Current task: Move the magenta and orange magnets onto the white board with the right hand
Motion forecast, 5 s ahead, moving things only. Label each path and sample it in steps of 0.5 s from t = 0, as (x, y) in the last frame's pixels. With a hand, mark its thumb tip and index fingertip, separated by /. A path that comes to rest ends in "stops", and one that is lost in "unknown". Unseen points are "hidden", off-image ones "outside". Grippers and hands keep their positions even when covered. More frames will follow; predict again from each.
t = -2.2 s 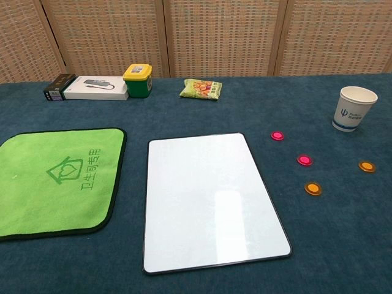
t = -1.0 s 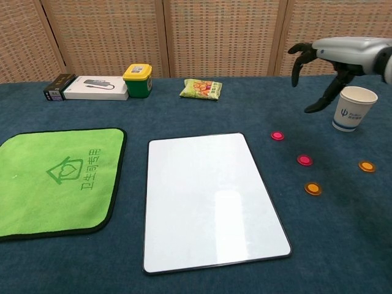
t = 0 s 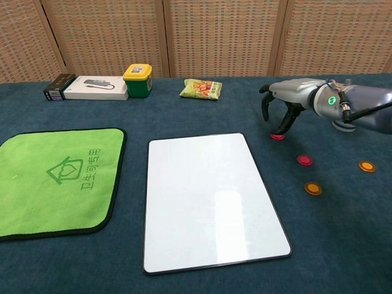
magenta round magnet: (277, 135) (277, 135) (278, 136) (277, 135) (241, 131) (219, 143) (212, 149) stops
magenta round magnet: (305, 160) (305, 160) (305, 160) (305, 160) (305, 160) (305, 160) (305, 160) (305, 160) (305, 160) (306, 161) (277, 148)
robot hand: (272, 133)/(266, 120) (272, 140)/(266, 128) (276, 143)/(272, 131) (275, 141)/(273, 131) (238, 138)/(237, 127) (218, 151)/(208, 127) (247, 151)/(236, 126) (291, 155)/(282, 136) (304, 166)/(295, 151) (305, 169)/(301, 156) (277, 155)/(274, 143)

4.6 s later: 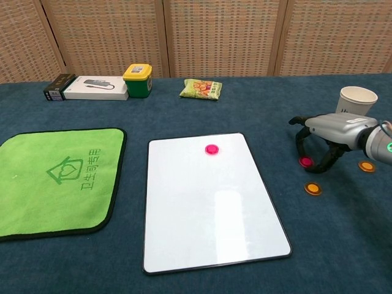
magenta round magnet: (306, 162) (270, 144) (242, 137) (231, 144) (230, 147) stops
orange round magnet: (367, 166) (367, 166) (367, 166) (367, 166) (367, 166) (367, 166) (367, 166) (367, 166) (360, 164) (293, 144) (247, 152)
robot hand: (306, 169)/(303, 157) (269, 151)/(267, 139) (241, 144)/(239, 132) (232, 148)/(228, 135) (250, 144)/(244, 130) (299, 144)/(292, 129) (361, 164)/(354, 149) (368, 172)/(360, 158) (362, 171)/(356, 158) (296, 150)/(289, 138) (249, 159)/(244, 146)

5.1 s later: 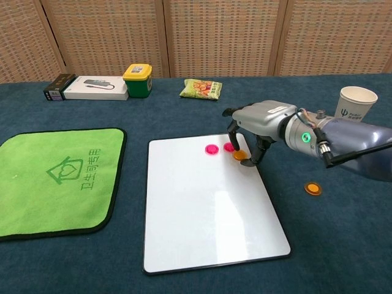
orange round magnet: (239, 155) (235, 159) (234, 166) stops
orange round magnet: (313, 189) (313, 189) (313, 189) (313, 189) (313, 189) (313, 189) (314, 190) (290, 179) (237, 162) (220, 161) (216, 164)
robot hand: (241, 162)/(237, 149) (236, 167)/(232, 154) (237, 171)/(228, 149) (310, 180)/(298, 162) (322, 193)/(310, 176) (318, 197)/(308, 181) (317, 198)/(310, 183) (293, 188)/(286, 173) (239, 170)/(234, 156) (222, 169)/(218, 156) (218, 172)/(214, 159)

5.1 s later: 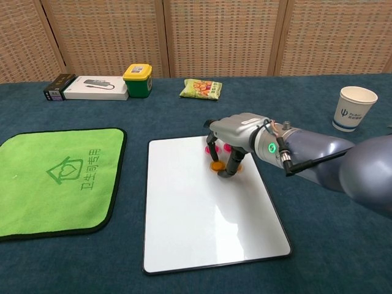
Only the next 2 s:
robot hand: (219, 174)/(216, 160) (219, 176)/(217, 163) (217, 177)/(214, 164) (217, 172)/(207, 151) (241, 124)/(221, 92)

